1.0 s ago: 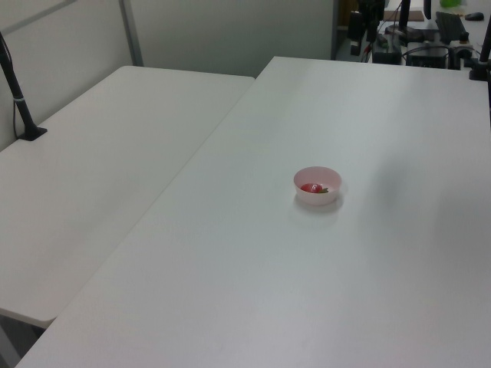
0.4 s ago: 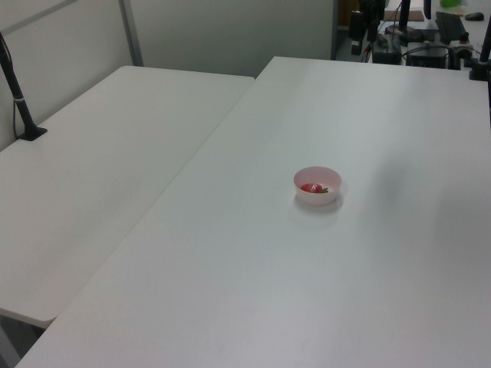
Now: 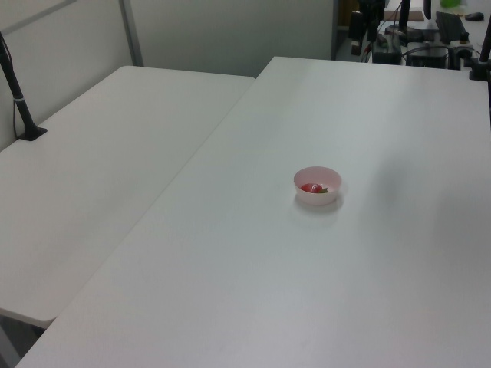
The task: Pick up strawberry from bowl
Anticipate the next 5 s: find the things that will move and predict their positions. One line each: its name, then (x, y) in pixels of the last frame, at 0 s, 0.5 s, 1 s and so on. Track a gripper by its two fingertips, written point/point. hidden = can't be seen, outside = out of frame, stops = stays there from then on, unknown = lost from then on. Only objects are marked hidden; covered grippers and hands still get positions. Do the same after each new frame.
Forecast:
red strawberry: (314, 190) (314, 190) (314, 190) (314, 190) (314, 190) (314, 190) (314, 190) (314, 191) (313, 190) (314, 167) (333, 130)
gripper: (371, 42)/(357, 54) (371, 42)/(357, 54) (365, 52)/(354, 66) (351, 77)/(342, 91) (330, 127)/(317, 144) (327, 157)/(313, 173) (325, 172)/(314, 186) (319, 185)/(310, 197) (314, 192)/(307, 201) (316, 168)/(308, 177) (337, 131)/(331, 138)

